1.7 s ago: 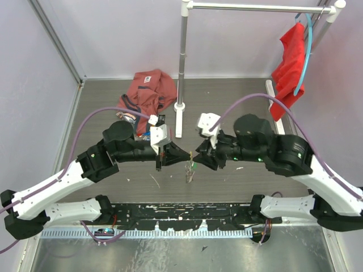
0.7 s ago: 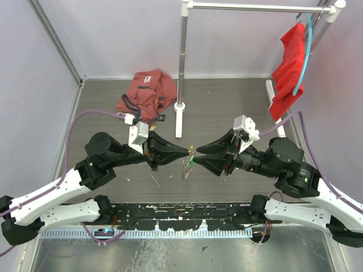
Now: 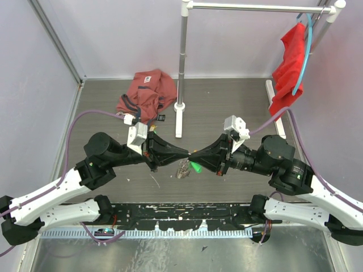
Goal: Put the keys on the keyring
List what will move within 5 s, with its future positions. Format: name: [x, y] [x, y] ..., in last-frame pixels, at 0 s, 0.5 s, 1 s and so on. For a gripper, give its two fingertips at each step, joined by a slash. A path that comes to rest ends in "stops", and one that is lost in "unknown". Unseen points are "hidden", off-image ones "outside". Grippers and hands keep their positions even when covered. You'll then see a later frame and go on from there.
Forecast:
large keyring with yellow grip: [185, 165] [188, 168] [190, 170] [191, 173] [191, 173] [191, 173] [190, 173] [189, 169] [185, 164] [183, 161] [183, 159]
key with green tag: [196, 167] [196, 168] [197, 170] [197, 171] [197, 172] [197, 172] [196, 172] [193, 168] [188, 160] stops
second key with green tag: [195, 166] [195, 168] [196, 170] [197, 171] [197, 172] [196, 172] [196, 172] [192, 168] [187, 160] stops
robot's left gripper: [189, 153]/[189, 153] [187, 151]/[187, 157] [187, 154]/[187, 162] [189, 159]/[188, 168] [190, 159]/[190, 167] [191, 161]/[191, 166] [191, 164]/[191, 164] [187, 159]/[187, 159] [184, 152]/[184, 152] stops
robot's right gripper: [187, 156]/[187, 156] [191, 155]/[191, 155] [191, 165]/[191, 165] [193, 164]/[193, 164] [192, 165]/[192, 165] [192, 165]/[192, 165] [192, 165]/[192, 165] [194, 162]/[197, 153] [190, 153]/[194, 147] [187, 150]/[190, 147] [187, 150]/[188, 148]

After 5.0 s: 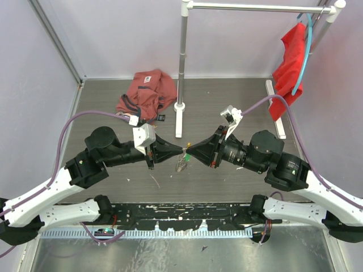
large keyring with yellow grip: [183, 159] [184, 160] [184, 160] [184, 160] [183, 159] [184, 160] [184, 159] [185, 160] [186, 163] [186, 162] [187, 167]
key with green tag: [187, 158] [187, 158] [188, 159] [187, 158] [185, 157] [186, 158] [187, 158] [189, 158] [189, 162] [189, 163] [191, 165]
second key with green tag: [186, 158] [186, 159] [187, 159] [186, 158] [184, 158] [185, 159] [187, 159] [188, 159] [189, 162] [189, 164] [194, 167]
robot's left gripper: [183, 150]/[183, 150] [183, 149]/[183, 149] [183, 149]/[183, 149] [183, 149]/[183, 149] [183, 149]/[183, 149] [183, 148]/[183, 148] [183, 148]/[183, 148] [185, 149]/[185, 149] [186, 152]/[186, 152] [186, 152]/[186, 152] [184, 149]/[185, 158]
robot's right gripper: [187, 150]/[188, 149] [187, 149]/[187, 149] [189, 149]/[189, 149] [190, 150]/[190, 150] [190, 150]/[190, 150] [189, 151]/[190, 150] [192, 151]/[196, 146] [191, 156]/[194, 147] [188, 156]/[190, 149] [186, 155]/[186, 155] [189, 157]/[189, 157]

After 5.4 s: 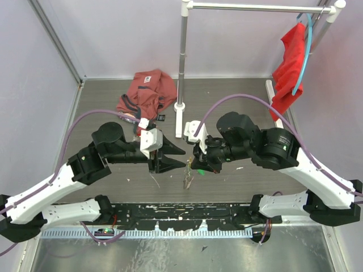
large keyring with yellow grip: [188, 173] [189, 174] [189, 175] [190, 175] [191, 175] [188, 172] [181, 163] [183, 164] [185, 165] stops
key with green tag: [191, 170] [191, 171] [192, 171] [193, 172] [194, 173] [192, 170] [184, 161] [185, 158] [184, 161] [186, 161] [188, 162]
second key with green tag: [201, 172] [201, 172] [202, 172] [202, 173] [202, 173] [195, 170] [174, 162] [179, 160] [177, 163] [182, 161] [186, 163]
robot's left gripper: [186, 154]/[186, 164] [190, 158]/[190, 168] [193, 161]/[192, 167] [193, 165]/[193, 166] [193, 165]/[193, 167] [193, 166]/[193, 166] [183, 155]/[183, 155] [181, 151]/[181, 151] [183, 152]/[183, 152] [185, 152]/[185, 152] [186, 153]/[186, 153]
robot's right gripper: [192, 166]/[192, 166] [194, 167]/[194, 167] [193, 167]/[193, 167] [193, 168]/[193, 168] [193, 168]/[193, 168] [194, 168]/[194, 167] [196, 159]/[199, 150] [190, 152]/[192, 149] [191, 158]/[192, 154] [190, 166]/[192, 159] [189, 167]/[192, 158]

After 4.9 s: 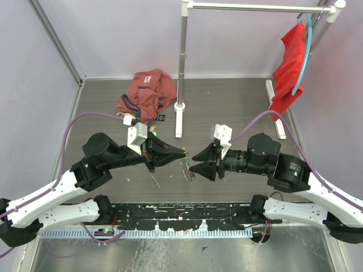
key with green tag: [188, 162] [188, 163] [188, 163] [189, 162] [190, 161] [191, 160] [194, 158] [190, 161] stops
robot's right gripper: [189, 168]/[192, 159] [187, 165]/[189, 158] [187, 162]/[188, 161] [190, 162]/[190, 161] [191, 162]/[191, 161] [191, 160]/[191, 159] [194, 159]/[195, 157] [190, 162]/[191, 161] stops

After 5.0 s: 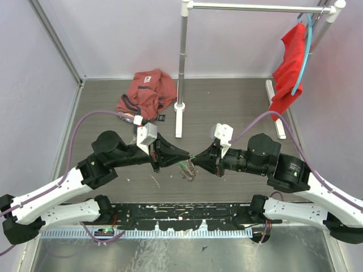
second key with green tag: [183, 166] [189, 162] [192, 164] [190, 165] [190, 164] [190, 164] [190, 164] [187, 166] [186, 167] [183, 167] [191, 164]

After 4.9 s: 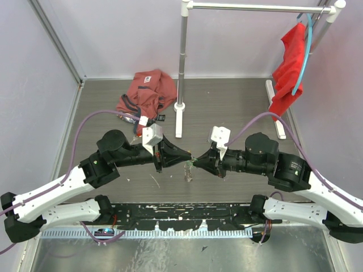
large keyring with yellow grip: [188, 167] [188, 161] [186, 165] [201, 169] [194, 168] [187, 166] stops
key with green tag: [193, 162] [193, 159] [183, 165] [200, 168] [199, 168] [194, 164] stops
second key with green tag: [191, 164] [192, 160] [182, 163] [198, 165] [197, 166] [178, 161] [173, 160] [173, 160] [175, 159] stops
robot's left gripper: [191, 155]/[191, 155] [189, 151]/[189, 151] [188, 151]/[188, 151] [204, 158]/[204, 158] [187, 160]/[187, 160] [172, 161]/[173, 162] [163, 155]/[169, 157] [161, 169]/[167, 171] [170, 167]/[174, 168] [172, 167]/[173, 167] [172, 166]/[172, 166]
robot's right gripper: [193, 163]/[194, 162] [194, 166]/[196, 157] [206, 150]/[217, 139] [224, 141]/[239, 134] [214, 144]/[229, 137] [210, 146]/[225, 138] [205, 148]/[220, 141] [201, 150]/[215, 144] stops

